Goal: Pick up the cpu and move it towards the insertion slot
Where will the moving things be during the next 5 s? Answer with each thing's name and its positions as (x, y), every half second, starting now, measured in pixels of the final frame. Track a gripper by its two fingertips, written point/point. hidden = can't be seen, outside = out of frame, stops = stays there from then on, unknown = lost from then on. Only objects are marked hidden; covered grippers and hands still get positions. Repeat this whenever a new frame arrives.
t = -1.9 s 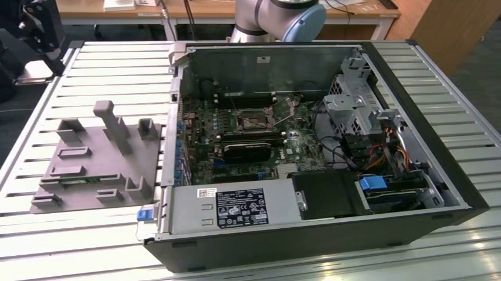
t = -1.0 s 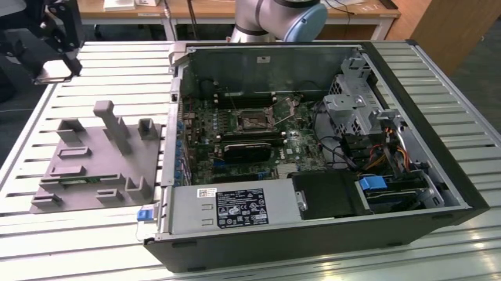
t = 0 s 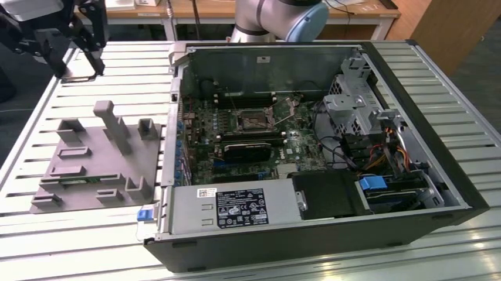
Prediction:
square silver CPU: (78, 71) (93, 71) (109, 71) (124, 70) (133, 69) (145, 69) (155, 68) (166, 68) (178, 67) (189, 67) (201, 66)
gripper: (100, 70)/(68, 73) (114, 70)/(82, 73) (128, 70)/(97, 72) (142, 69)/(111, 72) (152, 69)/(121, 72) (163, 69)/(132, 71) (174, 69)/(143, 71) (185, 68)/(155, 71) (196, 68)/(166, 71) (207, 68)/(178, 70) (219, 68)/(189, 70)

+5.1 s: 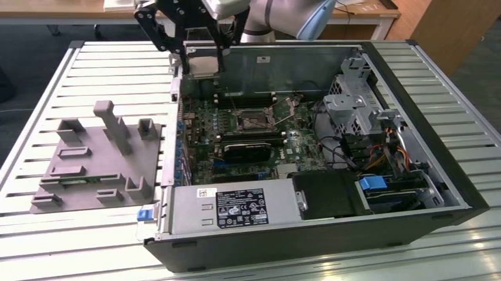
square silver CPU: (204, 66) (217, 66) (230, 66) (246, 66) (255, 66) (262, 66) (264, 65) (265, 64) (267, 63) (266, 61) (265, 59)
gripper: (221, 67)/(192, 70) (234, 67)/(205, 70) (247, 67)/(218, 69) (261, 67)/(232, 69) (272, 67)/(244, 69) (277, 68)/(250, 70) (278, 68)/(251, 70) (279, 67)/(253, 68) (280, 65)/(255, 66) (279, 63)/(254, 64) (278, 61)/(254, 62)

